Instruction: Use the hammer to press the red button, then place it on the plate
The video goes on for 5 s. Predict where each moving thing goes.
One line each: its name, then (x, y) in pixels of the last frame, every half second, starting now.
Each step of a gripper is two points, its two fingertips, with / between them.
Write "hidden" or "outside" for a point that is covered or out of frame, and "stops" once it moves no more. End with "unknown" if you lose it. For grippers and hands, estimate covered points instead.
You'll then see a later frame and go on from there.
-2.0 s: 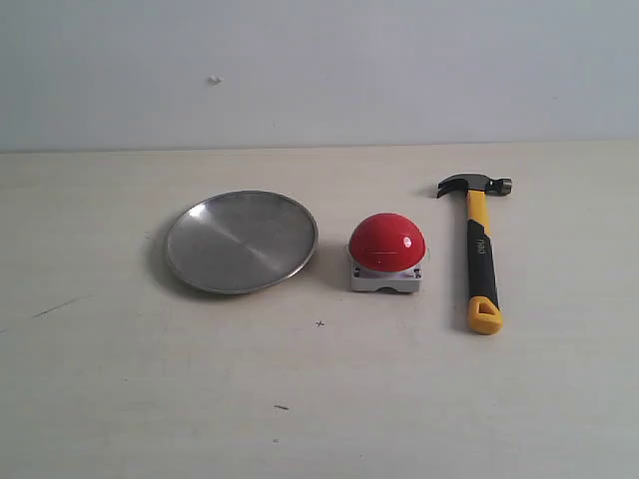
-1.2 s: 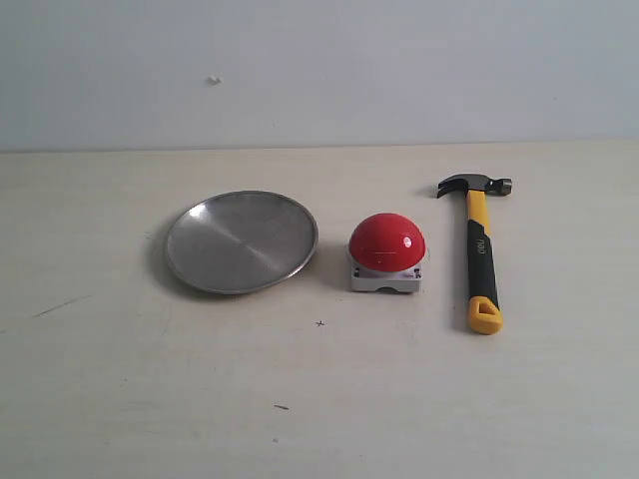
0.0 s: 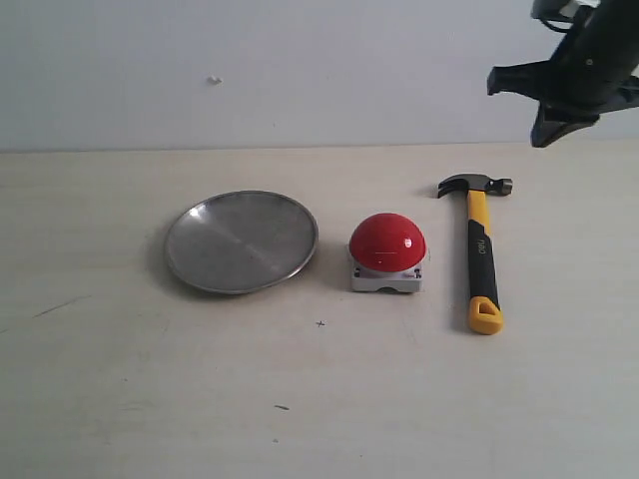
yellow and black claw hammer: (480, 247) (480, 247) (480, 247) (480, 247) (488, 234) (515, 188) (571, 95) (628, 185) (633, 215) (612, 187) (609, 190)
robot's left gripper: outside outside outside outside outside outside outside outside outside outside (297, 208)/(330, 230)
robot's right gripper: (596, 142)/(596, 142) (525, 192)/(546, 195) (506, 193)/(549, 199) (510, 214)/(553, 222) (520, 216)/(543, 219) (527, 128)/(553, 132) (619, 18)/outside outside outside outside outside

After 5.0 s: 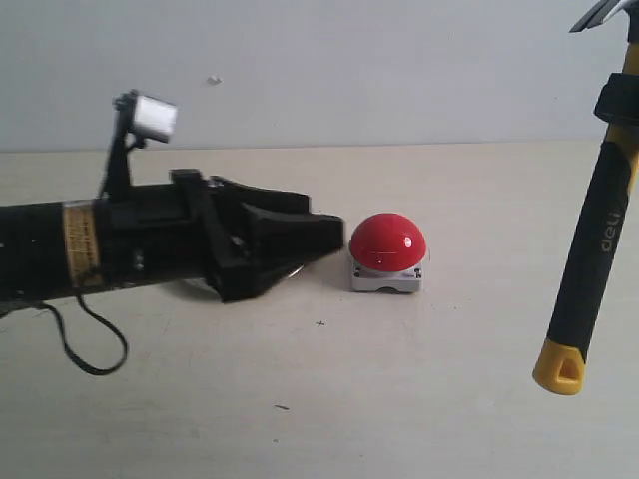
yellow and black claw hammer: (609, 190) (590, 203) (577, 203) (564, 203) (551, 204) (537, 195) (500, 179) (380, 148) (313, 184) (308, 241) (306, 248)
robot's left gripper: (297, 208)/(330, 230) (497, 235)/(560, 305) (518, 241)/(590, 281) (535, 257)/(614, 297) (539, 268)/(589, 290) (550, 268)/(579, 279) (493, 227)/(521, 233) (355, 177)/(382, 184) (291, 222)/(316, 235) (293, 270)/(316, 284) (288, 271)/(312, 285)
robot's right gripper: outside (633, 114)/outside (588, 115)/(623, 123) (587, 113)/(622, 121) (587, 112)/(622, 120) (587, 112)/(622, 121) (579, 143)/outside (637, 125)/outside outside outside outside

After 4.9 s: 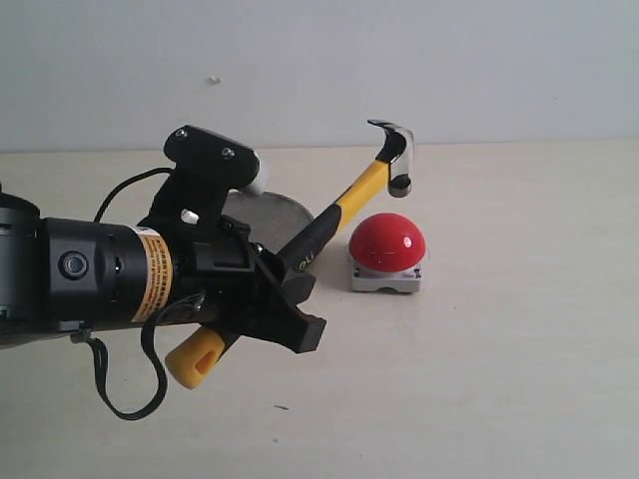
yellow and black claw hammer: (305, 247) (310, 251) (314, 255) (313, 250) (284, 214) (256, 178) (223, 146) (188, 145) (203, 189) (216, 198) (225, 217)
robot's left gripper: (288, 271)/(312, 285) (285, 285)/(309, 298) (310, 269)/(333, 281) (303, 275)/(327, 287) (307, 255)/(331, 266) (290, 240)/(315, 250) (225, 185)/(253, 192) (198, 164)/(214, 157) (216, 222)/(226, 212) (229, 226)/(238, 212) (239, 241)/(247, 226)

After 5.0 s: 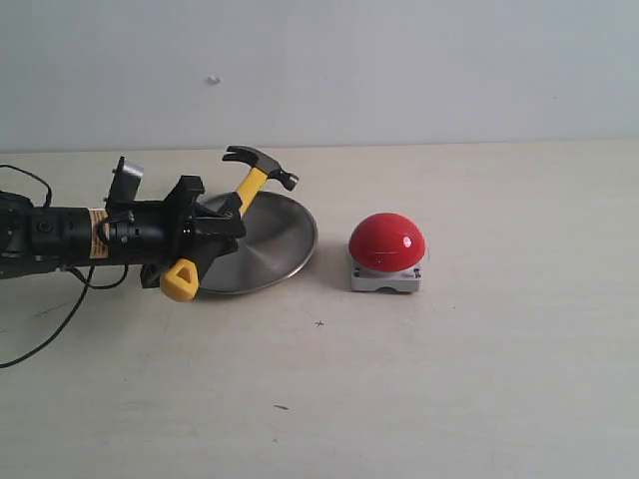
yellow and black claw hammer: (225, 217) (220, 224) (220, 233) (225, 237) stops
robot's left gripper: (239, 241)/(247, 226) (227, 254)/(239, 244) (222, 263)/(236, 253) (207, 251)/(233, 236) (194, 212)/(195, 212) (79, 178)/(80, 178) outside outside outside outside outside

